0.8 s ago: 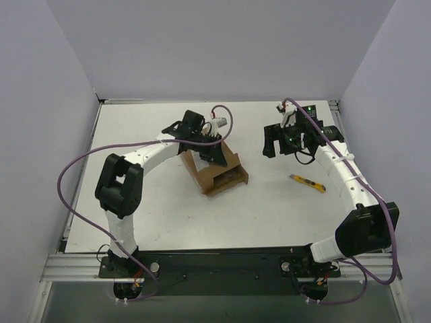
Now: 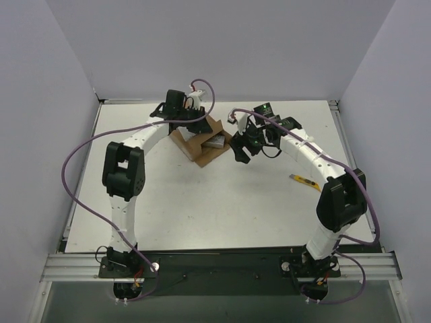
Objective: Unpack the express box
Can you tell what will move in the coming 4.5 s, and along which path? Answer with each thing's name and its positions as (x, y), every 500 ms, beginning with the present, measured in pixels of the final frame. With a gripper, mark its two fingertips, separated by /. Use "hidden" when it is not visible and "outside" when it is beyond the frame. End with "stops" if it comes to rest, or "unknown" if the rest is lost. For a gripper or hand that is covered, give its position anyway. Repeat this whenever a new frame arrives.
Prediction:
brown cardboard box: (201, 140) (209, 150) (203, 145) (200, 147) (199, 148) (201, 148) (206, 149) (203, 150) (193, 150) (193, 150)
silver rectangular package: (207, 139) (221, 165) (216, 156) (217, 159) (223, 163) (244, 172) (274, 183) stops
robot's left gripper: (212, 133)/(212, 133) (224, 148)/(225, 148) (220, 143)/(221, 143) (218, 145)/(218, 145) (218, 146)/(218, 146) (218, 148)/(218, 148) (218, 148)/(218, 148) (198, 124)/(198, 123) (183, 127)/(186, 118) (166, 102)/(173, 97)
robot's right gripper: (237, 159)/(248, 146) (241, 173)/(250, 158) (235, 171)/(243, 155) (239, 168)/(244, 151) (238, 169)/(239, 159) (274, 181)/(278, 173) (276, 179)/(292, 162) (272, 168)/(291, 155) (271, 163)/(292, 153) (288, 131)/(317, 128)

